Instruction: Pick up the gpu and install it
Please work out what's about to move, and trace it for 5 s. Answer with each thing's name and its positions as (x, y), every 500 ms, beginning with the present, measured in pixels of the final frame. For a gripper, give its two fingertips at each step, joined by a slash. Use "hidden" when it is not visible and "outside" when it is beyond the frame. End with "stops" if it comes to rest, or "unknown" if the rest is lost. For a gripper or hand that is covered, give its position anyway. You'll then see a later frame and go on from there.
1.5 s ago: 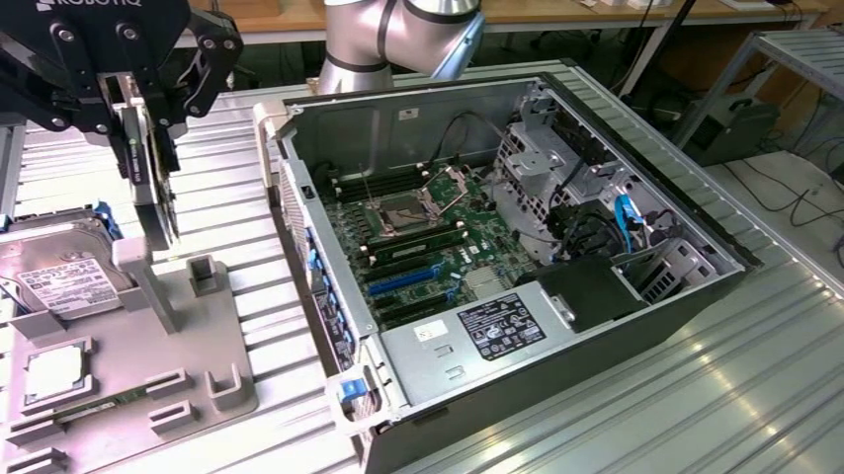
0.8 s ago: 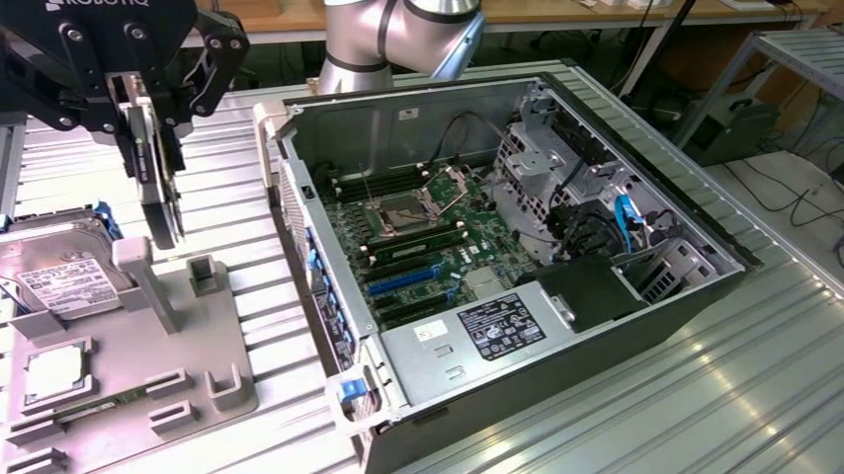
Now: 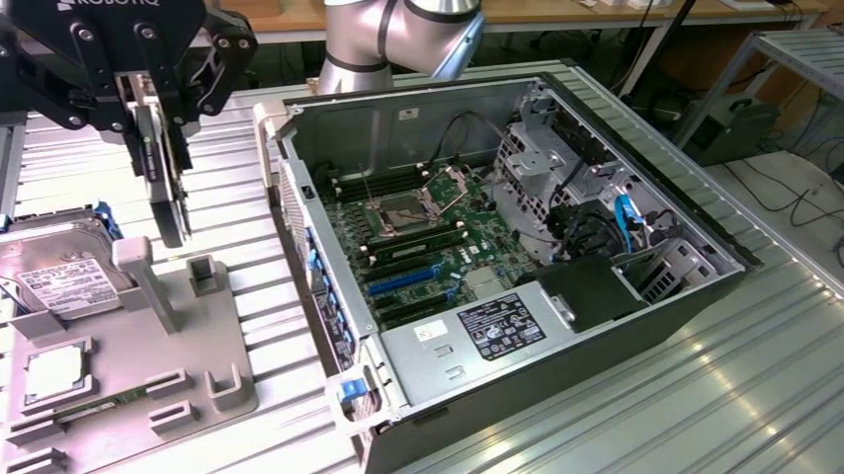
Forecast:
graphics card with black fan: (158, 159) (163, 158) (168, 158) (173, 157) (177, 156) (183, 155) (190, 154) (196, 153) (204, 152) (211, 151) (219, 150)
gripper: (181, 163)/(150, 167) (184, 162)/(154, 167) (188, 162)/(158, 166) (192, 161)/(162, 165) (197, 160)/(168, 164) (202, 159)/(172, 164) (207, 159)/(178, 163) (214, 157)/(185, 161) (217, 157)/(188, 161) (221, 156)/(193, 161) (228, 155)/(200, 160)

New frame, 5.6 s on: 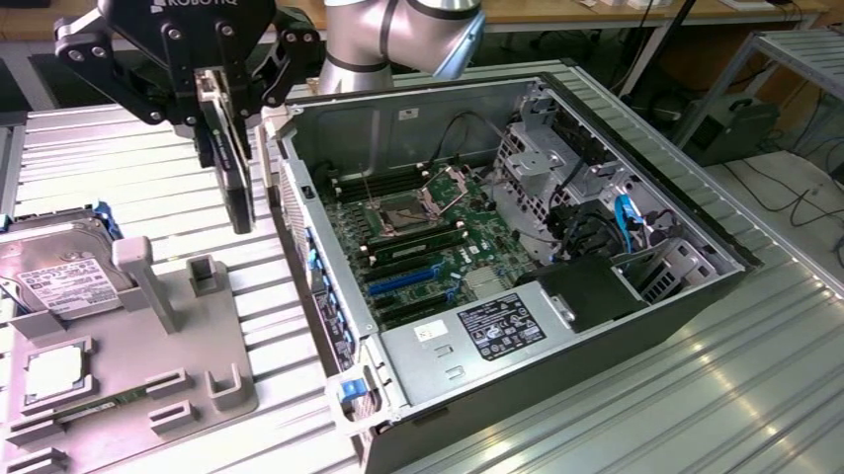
graphics card with black fan: (228, 149) (236, 148) (244, 147) (253, 146) (261, 145) (270, 144) (279, 143) (288, 142) (296, 140) (305, 139) (313, 138)
gripper: (239, 154)/(212, 159) (247, 153)/(220, 158) (255, 152)/(228, 157) (262, 151)/(236, 156) (270, 149)/(245, 154) (278, 148)/(252, 152) (285, 146)/(260, 151) (293, 145)/(268, 149) (298, 144)/(273, 148) (305, 142)/(281, 147) (314, 140)/(290, 145)

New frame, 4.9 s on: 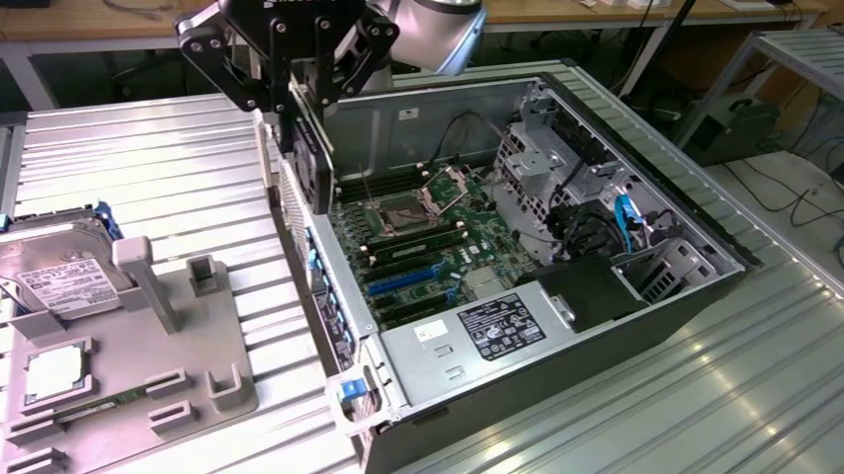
graphics card with black fan: (311, 138) (319, 137) (327, 136) (337, 135) (350, 133) (357, 132) (364, 131) (371, 130) (377, 128) (384, 127) (390, 126)
gripper: (313, 141)/(289, 145) (319, 139)/(296, 144) (326, 138)/(303, 143) (332, 137)/(310, 141) (347, 134)/(325, 138) (354, 133)/(332, 137) (361, 131)/(339, 135) (367, 130)/(346, 134) (373, 129)/(352, 133) (380, 128)/(359, 132) (386, 126)/(365, 130)

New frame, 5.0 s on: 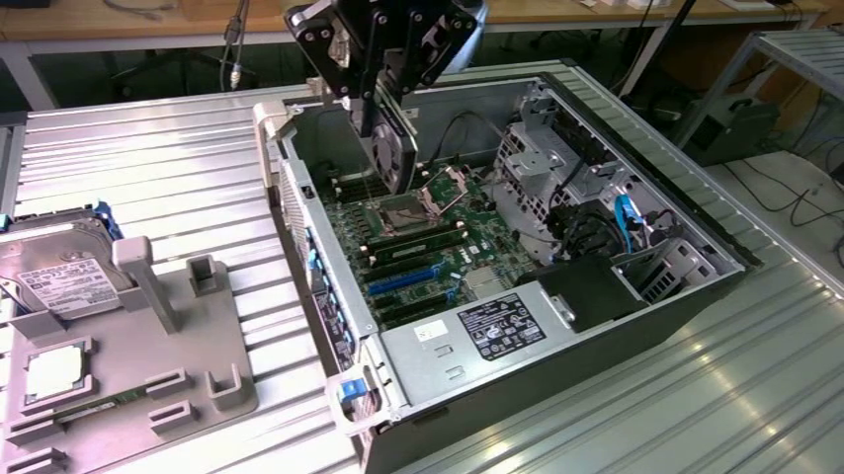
graphics card with black fan: (390, 126) (397, 125) (403, 125) (410, 124) (417, 123) (423, 122) (432, 120) (457, 115) (481, 110) (500, 106) (505, 105)
gripper: (386, 126)/(365, 130) (391, 125)/(371, 129) (397, 124)/(377, 128) (404, 123)/(384, 127) (411, 122)/(392, 125) (416, 121)/(397, 125) (422, 120)/(402, 124) (429, 119)/(410, 123) (459, 113)/(442, 116) (507, 105)/(491, 108) (508, 105)/(492, 107)

